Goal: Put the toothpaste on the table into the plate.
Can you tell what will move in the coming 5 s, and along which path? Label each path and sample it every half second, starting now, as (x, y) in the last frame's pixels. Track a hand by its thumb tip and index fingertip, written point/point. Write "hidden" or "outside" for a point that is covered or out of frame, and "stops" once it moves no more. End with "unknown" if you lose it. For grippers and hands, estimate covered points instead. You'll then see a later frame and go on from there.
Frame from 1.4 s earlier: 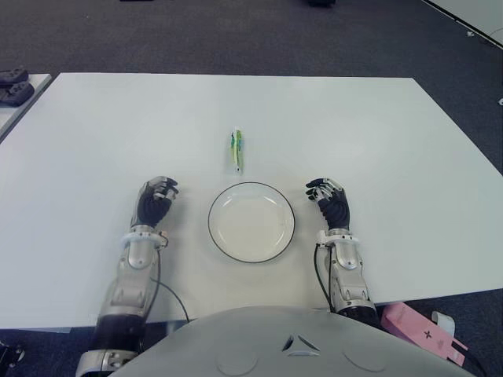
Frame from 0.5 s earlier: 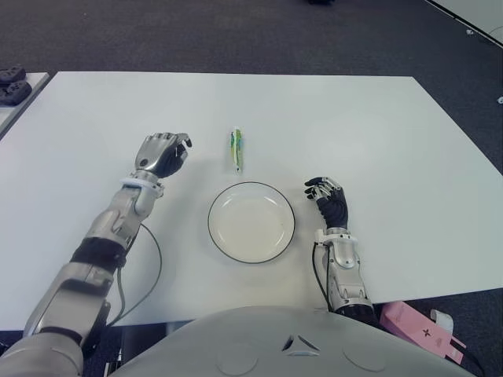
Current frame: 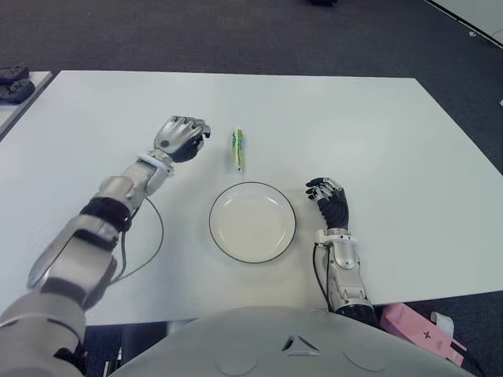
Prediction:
green toothpaste tube: (237, 151) (237, 151) (237, 151) (237, 151) (235, 150) (235, 150) (235, 150) hidden hidden (203, 199) (203, 199)
left robot hand: (201, 141)/(208, 136) (211, 150)/(222, 148) (221, 159)/(235, 161) (228, 166)/(245, 167) (232, 171)/(251, 169) (236, 171)/(254, 169) (237, 170)/(252, 170) (231, 163)/(239, 160) (223, 156)/(228, 154) (215, 153)/(222, 157) (207, 150)/(214, 154)
right robot hand: (310, 197)/(306, 185) (310, 198)/(306, 186) (311, 199)/(307, 187) (312, 200)/(308, 188) (313, 202)/(309, 189) (317, 203)/(313, 191) (320, 205)/(316, 192) stops

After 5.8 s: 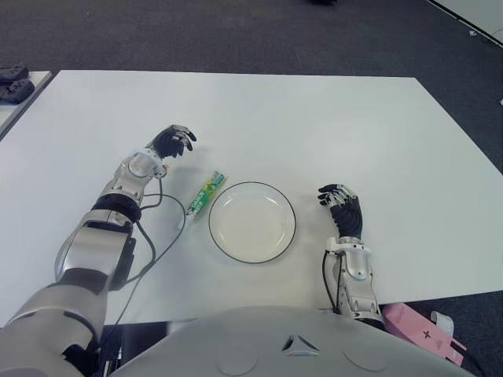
white plate with dark rim: (251, 222) (251, 222) (251, 222) (251, 222) (251, 222) (251, 222) (251, 222) (251, 222) (251, 220) (244, 219) (230, 220)
left robot hand: (187, 141)/(196, 141) (181, 140)/(182, 134) (190, 154)/(177, 141) (202, 178)/(183, 157) (207, 200)/(189, 176) (215, 219)/(195, 193) (220, 227)/(198, 202) (226, 224)/(200, 195) (228, 218)/(199, 187) (216, 213)/(189, 181) (194, 207)/(169, 177)

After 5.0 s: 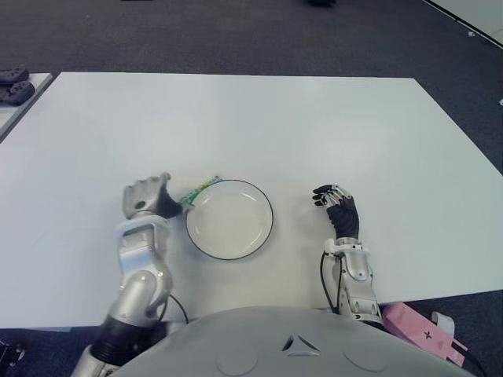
left robot hand: (193, 207)/(168, 177) (182, 185)/(151, 159) (174, 165)/(136, 139) (168, 156)/(128, 124) (173, 176)/(149, 142) (155, 182)/(156, 154) (156, 196)/(162, 175) (157, 212)/(165, 192) (156, 225)/(166, 204) (154, 235)/(167, 214) (152, 245)/(167, 223)

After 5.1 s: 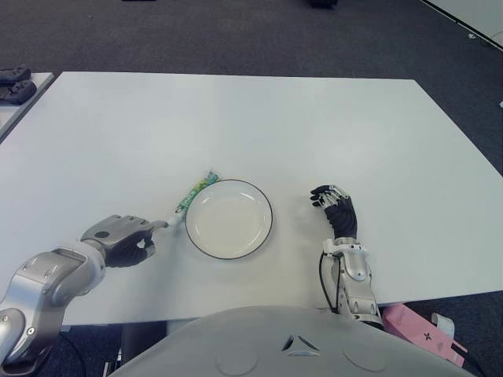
green toothpaste tube: (193, 197) (193, 195) (195, 193) (201, 187) (203, 185) (205, 183) (206, 181) (205, 179) (204, 177) (212, 180) (216, 181)
white plate with dark rim: (229, 220) (229, 220) (229, 220) (229, 220) (229, 220) (231, 220) (232, 220) (234, 220) (235, 220) (244, 221) (249, 222)
left robot hand: (152, 247)/(167, 225) (163, 239)/(174, 215) (176, 229)/(180, 204) (182, 221)/(185, 196) (185, 217)/(186, 193) (186, 213)/(187, 191) (188, 209)/(186, 187) (190, 204)/(188, 182) (193, 199)/(191, 176) (202, 201)/(201, 179) (207, 202)/(207, 180)

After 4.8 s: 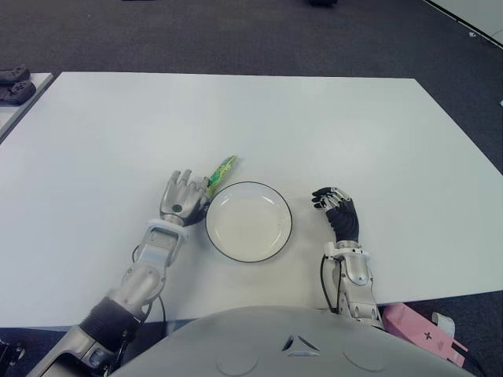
left robot hand: (207, 202)/(207, 180) (208, 202)/(208, 180) (209, 202)/(208, 179) (207, 201)/(207, 178) (199, 199)/(202, 179) (198, 198)/(199, 178) (196, 197)/(198, 179) (195, 196)/(196, 181) (191, 195)/(192, 183) (192, 194)/(189, 178) (197, 191)/(189, 166)

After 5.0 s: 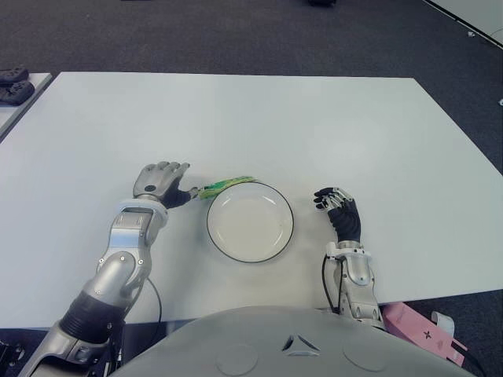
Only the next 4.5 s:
green toothpaste tube: (220, 188) (220, 188) (220, 188) (220, 188) (222, 187) (231, 186) (236, 186) (237, 185) (237, 183) (235, 181)
left robot hand: (197, 191)/(189, 165) (202, 196)/(196, 172) (206, 201)/(204, 180) (209, 201)/(208, 181) (213, 199)/(213, 181) (219, 195)/(222, 175) (222, 193)/(227, 171) (223, 191)/(229, 171) (220, 191)/(227, 175) (218, 187)/(225, 172)

